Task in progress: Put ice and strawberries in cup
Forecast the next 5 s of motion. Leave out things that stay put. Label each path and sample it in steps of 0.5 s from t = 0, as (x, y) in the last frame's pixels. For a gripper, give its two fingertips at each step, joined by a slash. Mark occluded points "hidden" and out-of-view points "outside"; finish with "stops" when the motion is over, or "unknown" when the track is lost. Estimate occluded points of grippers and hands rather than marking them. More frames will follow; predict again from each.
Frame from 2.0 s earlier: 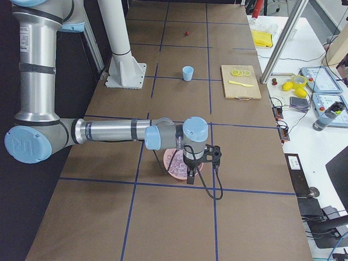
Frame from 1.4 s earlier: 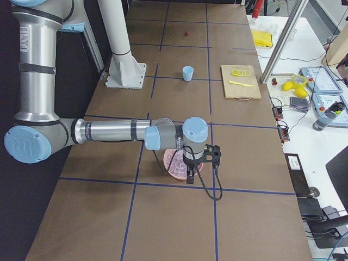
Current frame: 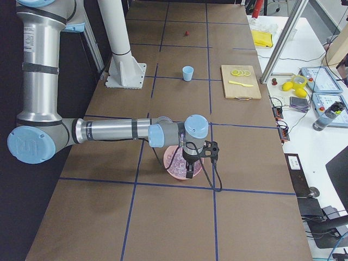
robot's right gripper: (189, 158)/(188, 176) (189, 142)/(185, 157) (186, 141)/(179, 154) (184, 146)/(176, 158) (183, 150)/(175, 161) (183, 151)/(175, 161) (183, 151)/(176, 161) (183, 152)/(176, 161) (183, 152)/(177, 161) (182, 154)/(179, 158) (182, 152)/(180, 155)

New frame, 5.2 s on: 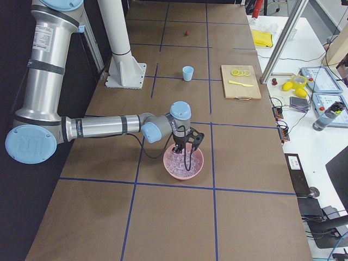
clear ice cube: (183, 150) (187, 124) (192, 97) (191, 84) (189, 74) (188, 67) hidden hidden hidden hidden hidden
robot's right gripper: (183, 148)/(181, 151) (186, 131)/(184, 135) (192, 98)/(190, 101) (189, 69)/(187, 71) (186, 65)/(184, 67) (186, 66)/(185, 68) (187, 66)/(185, 68) (188, 63)/(185, 69) (191, 63)/(186, 70) (191, 83)/(186, 94) (189, 120)/(187, 134)

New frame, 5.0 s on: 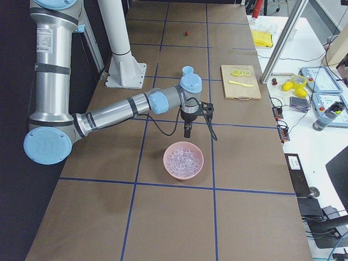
clear ice cube: (184, 168) hidden hidden hidden hidden hidden hidden hidden hidden (186, 148) (187, 125)
robot's right gripper: (189, 122)/(187, 137) (184, 146)/(185, 162) (180, 154)/(182, 170) (179, 155)/(181, 170) (178, 157)/(180, 171) (179, 159)/(180, 171) (180, 160)/(181, 171) (180, 161)/(181, 170) (180, 163)/(181, 167) (183, 150)/(184, 154) (189, 111)/(189, 115)

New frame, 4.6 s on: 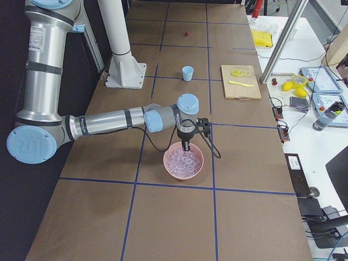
clear ice cube: (186, 148) (187, 118) (187, 88) (187, 65) (186, 66) hidden hidden hidden hidden hidden hidden
robot's right gripper: (184, 144)/(185, 148) (190, 101)/(189, 104) (190, 67)/(189, 70) (186, 64)/(185, 66) (186, 64)/(184, 67) (189, 63)/(185, 69) (192, 75)/(188, 85) (193, 106)/(192, 118) (189, 134)/(190, 149) (190, 147)/(192, 163) (190, 150)/(192, 164)

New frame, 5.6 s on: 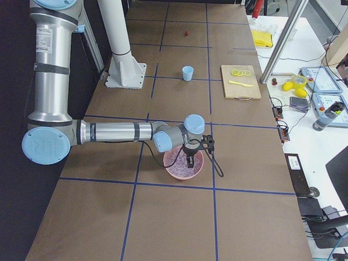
clear ice cube: (191, 163) (192, 159) (193, 154) (193, 134) (192, 95) (189, 72) hidden hidden hidden hidden hidden
robot's left gripper: outside outside outside outside outside outside outside outside outside (194, 3)/(193, 7) (191, 16)/(190, 21)
robot's right gripper: (188, 152)/(189, 166) (187, 157)/(188, 165) (188, 158)/(188, 161) (196, 133)/(196, 137) (195, 94)/(194, 97) (189, 67)/(188, 70) (189, 66)/(188, 68) (189, 66)/(187, 70) (191, 60)/(188, 68) (195, 64)/(190, 75) (194, 85)/(191, 98)

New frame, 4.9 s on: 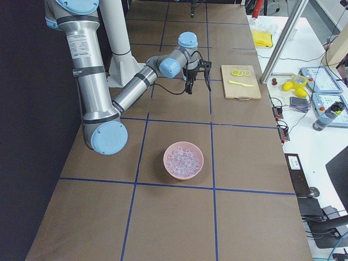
robot's left gripper: (192, 13)/(192, 17) (187, 24)/(186, 29) (185, 28)/(184, 33) (185, 30)/(184, 36) (186, 31)/(185, 36) (187, 31)/(186, 36) (187, 32)/(187, 35) (187, 32)/(187, 34) (190, 26)/(189, 28) (189, 31)/(189, 33) (189, 54)/(190, 57)
robot's right gripper: (194, 80)/(190, 93) (194, 101)/(192, 115) (194, 109)/(193, 124) stops

